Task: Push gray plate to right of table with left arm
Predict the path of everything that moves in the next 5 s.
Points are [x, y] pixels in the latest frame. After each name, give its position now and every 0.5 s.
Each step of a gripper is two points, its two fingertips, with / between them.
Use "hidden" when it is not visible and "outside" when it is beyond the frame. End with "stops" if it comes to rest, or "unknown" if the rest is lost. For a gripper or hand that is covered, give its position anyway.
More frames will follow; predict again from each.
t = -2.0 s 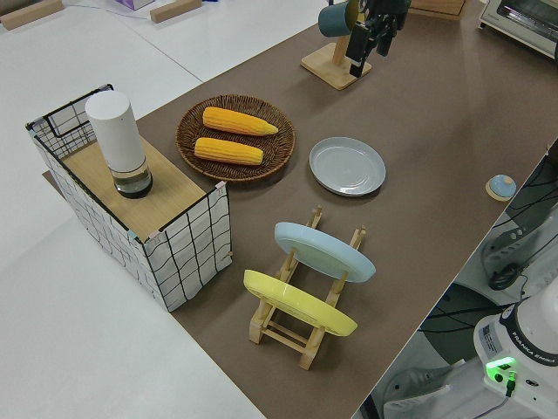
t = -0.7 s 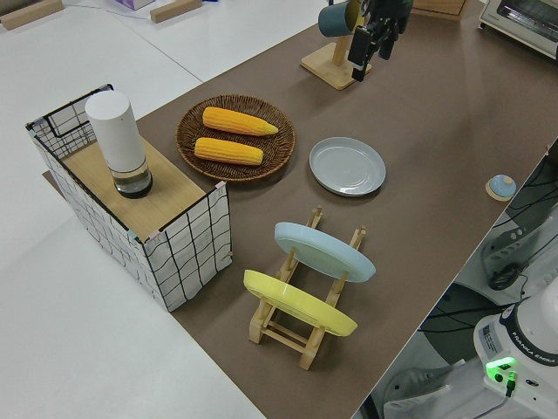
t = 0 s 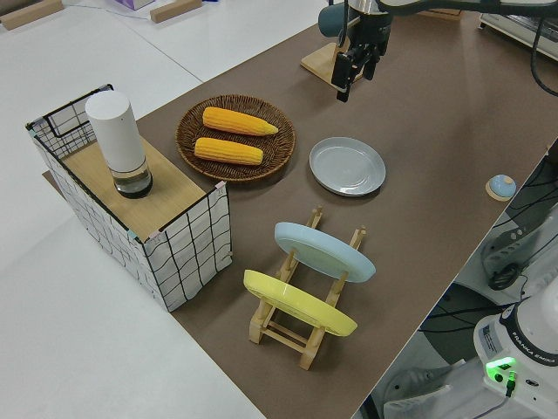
gray plate: [348, 167] [348, 167] [348, 167] [348, 167] [348, 167] [348, 167] [349, 167] [351, 168] [360, 165] [390, 147] [420, 129]
black robot gripper: [342, 100]/[369, 79] [327, 116]/[356, 96] [312, 133]/[343, 114] [311, 155]/[342, 137] [312, 179]/[342, 161] [316, 194]/[340, 179] [321, 195]/[336, 185] [324, 190]/[333, 184] [337, 182]/[340, 179] [372, 165]/[376, 161] [408, 147]/[412, 144]

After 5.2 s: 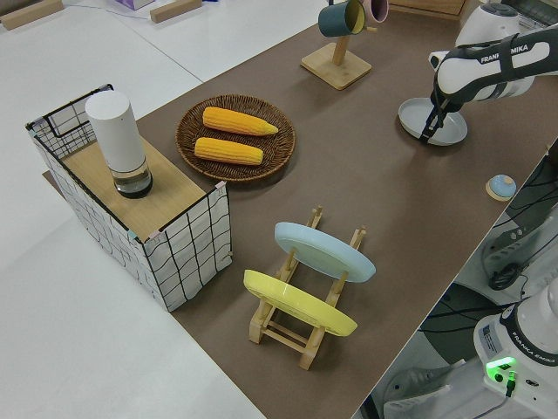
gray plate: [432, 121] [460, 113] [476, 104] [484, 98] stops
black robot gripper: [423, 141]/[426, 137] [456, 133]/[459, 129] [476, 124]/[480, 121] [485, 119]/[490, 114] [483, 118]/[494, 111] [471, 109]/[485, 99] [436, 81]/[452, 70] [402, 54]/[418, 40] [374, 40]/[393, 25] [356, 42]/[380, 26] [360, 57]/[383, 38]

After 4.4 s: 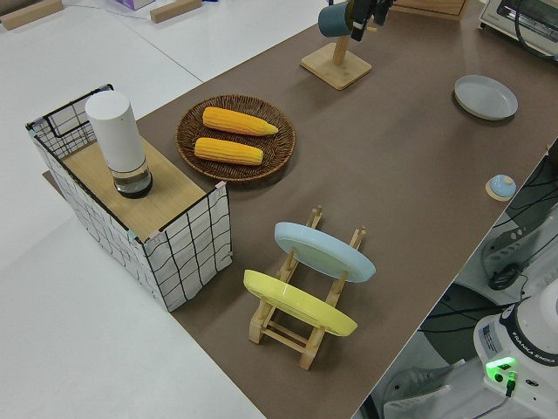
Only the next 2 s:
black robot gripper: [356, 39]/[379, 24] [359, 54]/[382, 36] [362, 68]/[385, 48] [363, 70]/[387, 48] [363, 64]/[387, 42]

